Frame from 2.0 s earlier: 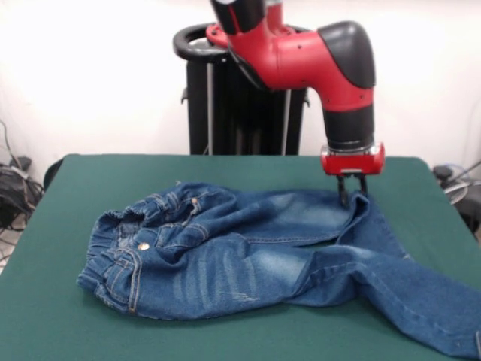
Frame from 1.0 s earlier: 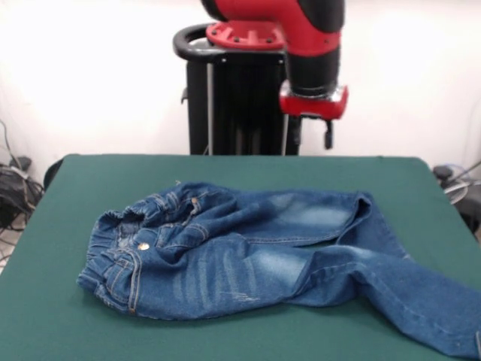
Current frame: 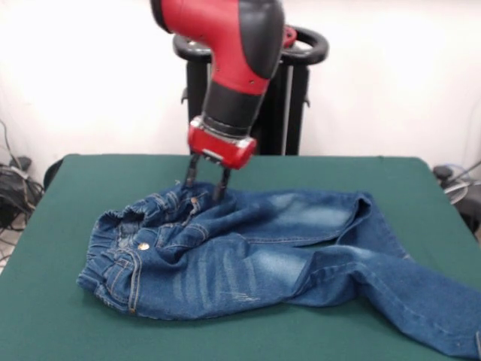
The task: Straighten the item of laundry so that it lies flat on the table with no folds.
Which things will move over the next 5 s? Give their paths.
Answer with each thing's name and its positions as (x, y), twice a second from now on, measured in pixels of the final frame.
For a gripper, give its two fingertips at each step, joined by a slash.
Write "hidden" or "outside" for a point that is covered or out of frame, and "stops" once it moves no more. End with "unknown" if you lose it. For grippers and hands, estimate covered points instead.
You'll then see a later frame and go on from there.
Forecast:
blue jeans: (272, 260) (271, 259) (268, 258) (266, 257) (236, 242) (196, 221) (182, 214) stops
gripper: (216, 196)/(195, 187) (175, 201)/(156, 191) (158, 209)/(139, 200) (145, 205)/(145, 205) (112, 179)/(112, 179) (78, 142)/(78, 142) (94, 160)/(85, 155) (97, 156)/(82, 149) (109, 144)/(93, 138) (122, 156)/(105, 151) (155, 175)/(136, 171)

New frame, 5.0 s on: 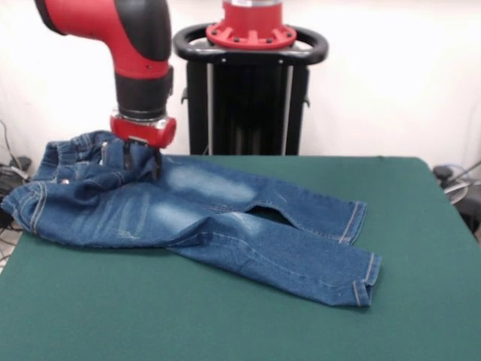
gripper: (155, 175)/(136, 171) (179, 182)/(159, 178) (178, 180)/(157, 175) (172, 180)/(153, 175) (170, 199)/(151, 192) (185, 218)/(166, 211) (204, 243)/(184, 236) (208, 233)/(188, 225) (221, 206)/(199, 197) (219, 227)/(197, 218) (265, 252)/(242, 243)

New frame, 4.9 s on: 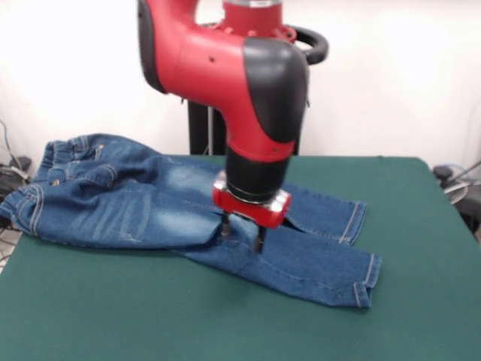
gripper: (251, 248)/(229, 239) (278, 253)/(255, 245) (259, 265)/(237, 257) (259, 266)/(237, 257) (259, 266)/(237, 257) (262, 266)/(240, 256) (278, 277)/(256, 265) (283, 282)/(261, 270) (286, 285)/(265, 273) (290, 286)/(268, 273) (295, 292)/(272, 280)

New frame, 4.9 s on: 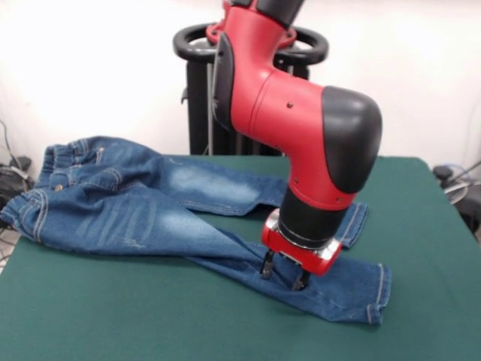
gripper: (294, 292)/(272, 279) (295, 293)/(272, 280) (295, 281)/(272, 268) (241, 214)/(218, 201) (125, 159)/(109, 145) (129, 172)/(113, 161) (217, 165)/(198, 158) (260, 168)/(241, 161) (291, 191)/(271, 184) (313, 220)/(293, 213) (314, 220)/(294, 212)

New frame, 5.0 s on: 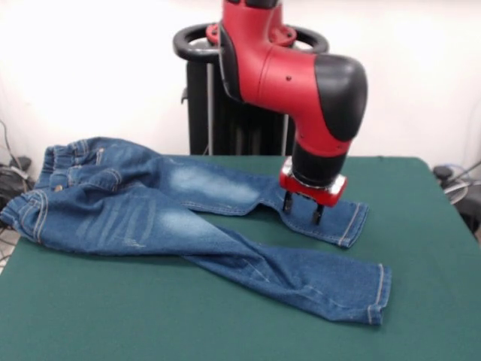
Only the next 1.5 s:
gripper: (314, 220)/(294, 212) (314, 221)/(295, 212) (316, 222)/(297, 212) (326, 223)/(309, 211)

